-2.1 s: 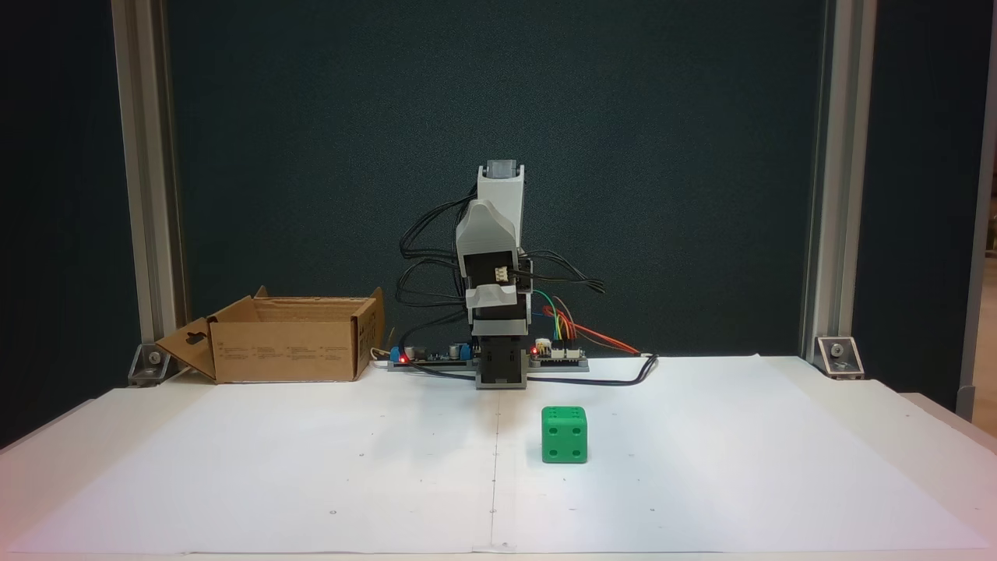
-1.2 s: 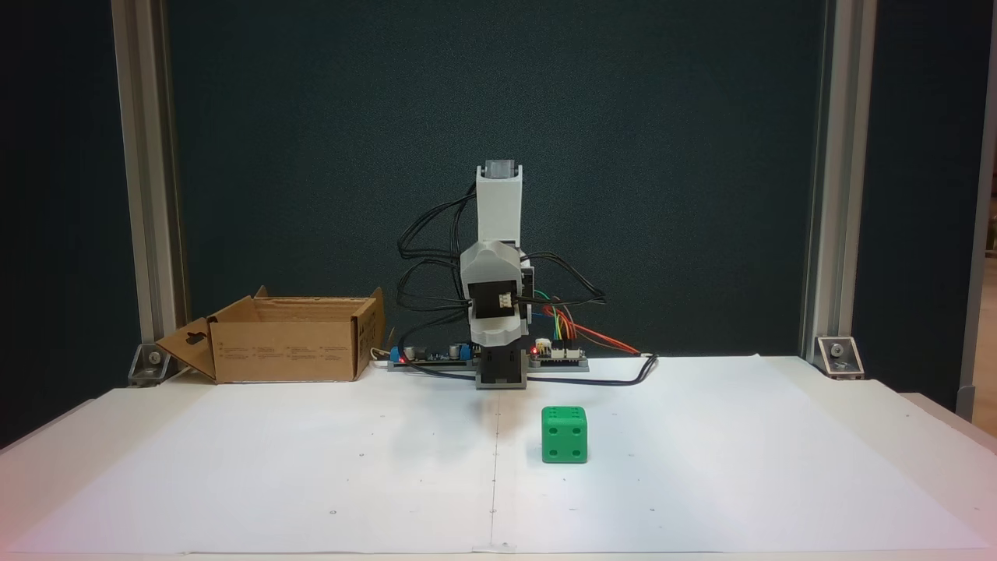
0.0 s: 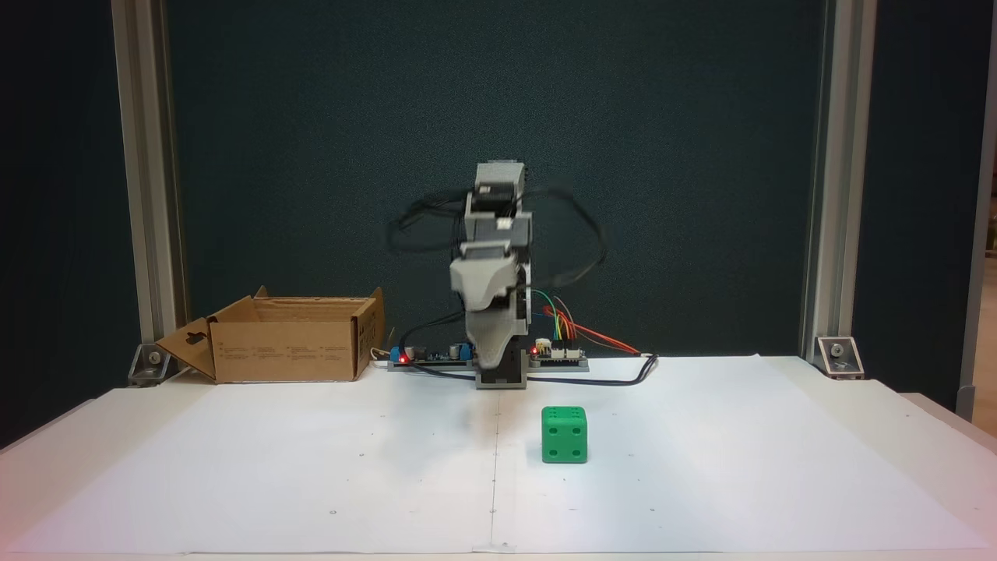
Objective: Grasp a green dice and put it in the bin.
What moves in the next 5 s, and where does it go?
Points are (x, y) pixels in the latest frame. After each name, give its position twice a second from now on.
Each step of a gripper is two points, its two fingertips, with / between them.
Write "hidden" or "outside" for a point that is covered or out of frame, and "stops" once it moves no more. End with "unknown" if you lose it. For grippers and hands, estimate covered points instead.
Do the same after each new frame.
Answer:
gripper: (478, 311)/(490, 351) (508, 301)/(518, 310) (546, 331)/(550, 320) (562, 354)/(568, 346) (559, 363)/(567, 356) (563, 375)/(570, 365) (568, 375)/(573, 365) (570, 390)/(575, 377) (569, 416)/(574, 397) (570, 442)/(575, 419) (555, 461)/(563, 434)

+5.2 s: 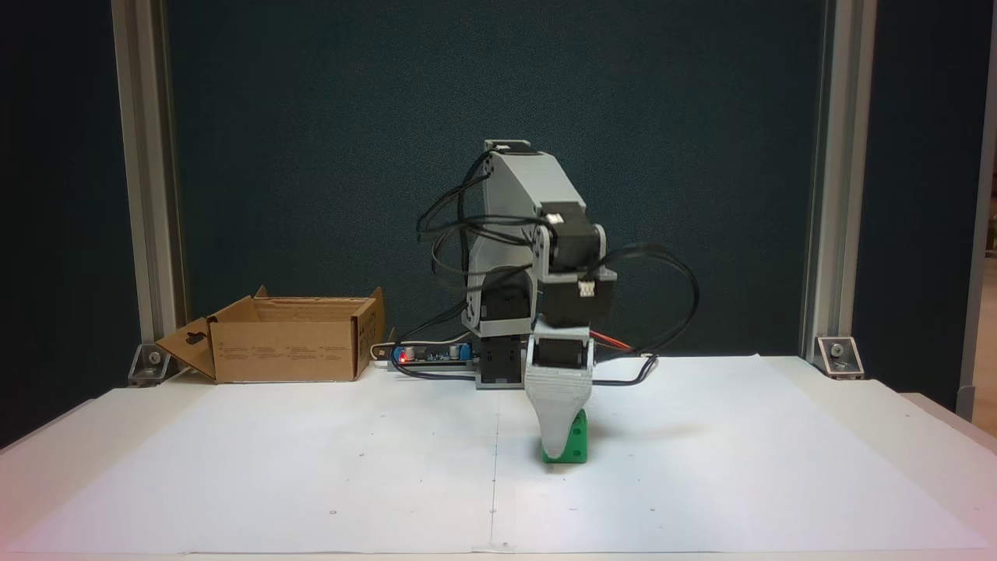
green dice: (564, 435) (564, 435) (564, 435) (564, 435) (564, 435) (561, 422) (563, 348) (497, 251) (363, 244) (313, 243) hidden
gripper: (555, 466)/(562, 437) (559, 474)/(565, 446) (559, 475)/(564, 449) (559, 474)/(563, 450) (558, 474)/(563, 450) (556, 468)/(559, 453) (552, 387)/(557, 378) (522, 281)/(533, 282) (301, 261)/(331, 265) (295, 261)/(320, 265) (281, 305)/(306, 309)

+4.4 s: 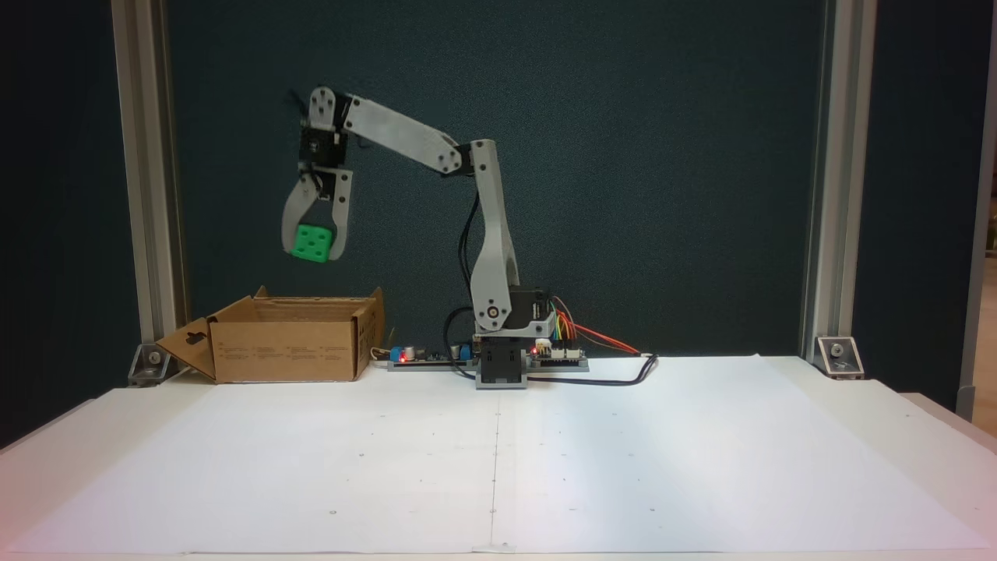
gripper: (294, 254)/(320, 258) (283, 304)/(308, 309) (273, 302)/(312, 309) (223, 212)/(276, 241) (364, 153)/(402, 209) (525, 207)/(529, 264) (491, 207)/(501, 275) (477, 227)/(487, 295) (477, 204)/(486, 270) (478, 228)/(486, 293) (478, 241)/(487, 306)

